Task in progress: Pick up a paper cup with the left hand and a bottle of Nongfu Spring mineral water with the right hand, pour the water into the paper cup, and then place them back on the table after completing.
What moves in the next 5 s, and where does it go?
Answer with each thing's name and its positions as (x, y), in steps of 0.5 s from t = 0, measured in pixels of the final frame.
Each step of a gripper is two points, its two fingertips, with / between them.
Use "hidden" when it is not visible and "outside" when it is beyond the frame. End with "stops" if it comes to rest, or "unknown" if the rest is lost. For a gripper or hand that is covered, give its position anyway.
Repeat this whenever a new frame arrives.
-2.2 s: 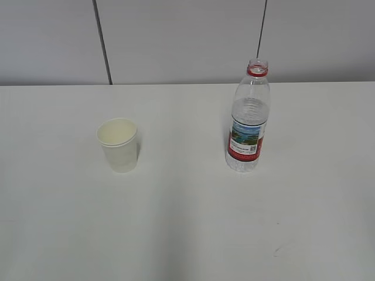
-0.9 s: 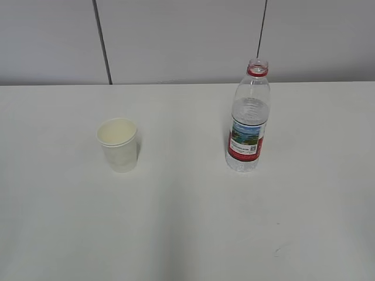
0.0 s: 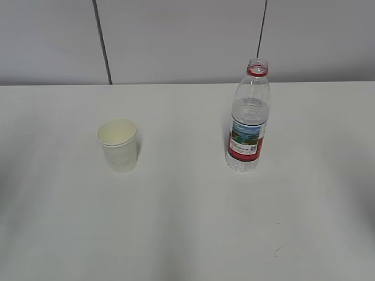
robot's left gripper: outside outside (30, 125)/(44, 129) (55, 143)/(67, 147) (64, 162)/(92, 174) (105, 151)/(131, 163) (115, 141)/(137, 151) (116, 142)/(133, 149) (119, 143)/(135, 150) stops
robot's right gripper: outside outside outside outside outside outside outside outside (355, 104)/outside (298, 125)/(324, 115) (285, 146)/(309, 137)

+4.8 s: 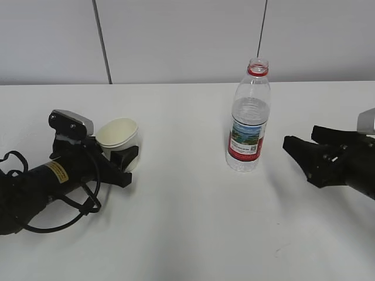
white paper cup: (120, 145) (120, 145) (120, 145) (124, 145) (140, 145) (156, 145) (170, 146) (177, 147) (181, 147) (183, 140) (184, 137)
clear water bottle with red label: (248, 119) (248, 119) (248, 119) (248, 118) (248, 117) (248, 116) (248, 116) (251, 112) (251, 107) (251, 102) (250, 96)
robot's left gripper: (120, 143)/(136, 150) (120, 143)/(136, 150) (120, 143)/(136, 150) (120, 143)/(136, 150) (122, 144)/(137, 152) (149, 147)/(162, 157) (175, 142)/(187, 154) (180, 146)/(192, 157) (184, 144)/(196, 155) (187, 134)/(200, 144) (187, 134)/(200, 144)
robot's right gripper: (287, 142)/(311, 133) (279, 138)/(308, 127) (253, 133)/(279, 122) (231, 130)/(255, 118) (230, 128)/(248, 119) (231, 127)/(248, 119) (230, 129)/(248, 118) (239, 129)/(256, 114) (241, 120)/(255, 103) (240, 118)/(250, 97) (239, 104)/(248, 82)

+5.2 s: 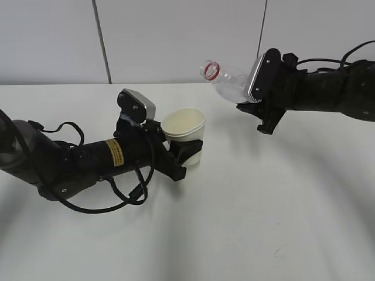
clear water bottle with red label: (250, 94) (248, 94) (248, 92) (247, 90) (246, 90) (245, 89) (245, 85) (245, 85) (244, 80) stops
robot's right gripper: (240, 106)/(247, 83) (239, 108)/(244, 84) (241, 108)/(244, 84) (241, 101)/(243, 77) (236, 101)/(237, 77) (237, 100)/(236, 76) (237, 95)/(236, 70) (237, 93)/(236, 69) (237, 88)/(235, 64) (234, 87)/(231, 62) (234, 87)/(231, 62)

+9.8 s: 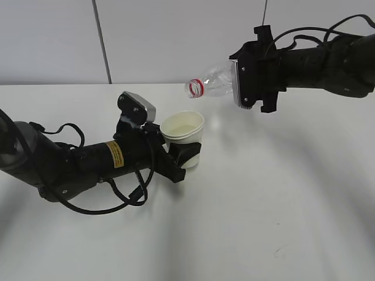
white paper cup: (183, 140) (182, 139) (182, 139) (182, 138) (175, 135) (149, 126) (126, 121) (119, 122) stops
clear water bottle with red label: (242, 76) (240, 73) (242, 73) (251, 74) (253, 77) (250, 81) (247, 83) (246, 82) stops
robot's left gripper: (186, 137)/(199, 147) (185, 136)/(198, 146) (185, 136)/(198, 146) (184, 136)/(198, 145) (180, 134)/(193, 143) (152, 123)/(165, 130) (127, 117)/(140, 123) (120, 122)/(134, 128) (120, 123)/(134, 129) (121, 123)/(135, 128) (117, 125)/(137, 132)
robot's right gripper: (235, 84)/(232, 59) (233, 85)/(237, 61) (236, 86)/(246, 65) (240, 88)/(255, 72) (240, 89)/(256, 78) (235, 97)/(251, 87) (232, 96)/(248, 88) (232, 93)/(248, 86) stops

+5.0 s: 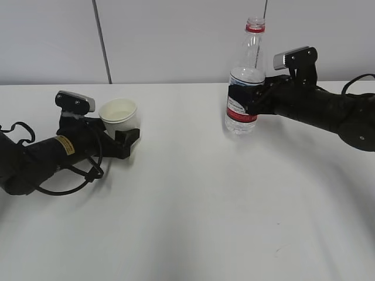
clear water bottle with red label: (246, 80) (246, 80) (245, 87) (244, 93) (243, 96) stops
robot's left gripper: (117, 125)/(136, 132) (113, 126)/(134, 133) (104, 129)/(126, 135) (103, 124)/(125, 131) (102, 125)/(125, 131) (102, 125)/(125, 131) (102, 125)/(125, 132) (102, 125)/(125, 132) (103, 125)/(125, 132) (103, 124)/(125, 131) (98, 122)/(121, 129)
robot's right gripper: (231, 91)/(247, 84) (231, 91)/(247, 84) (231, 95)/(246, 88) (229, 106)/(244, 100) (228, 106)/(244, 99) (225, 108)/(246, 98) (226, 111)/(247, 102) (231, 119)/(252, 109) (236, 124)/(256, 116) (244, 126)/(266, 118) (257, 116)/(281, 106)

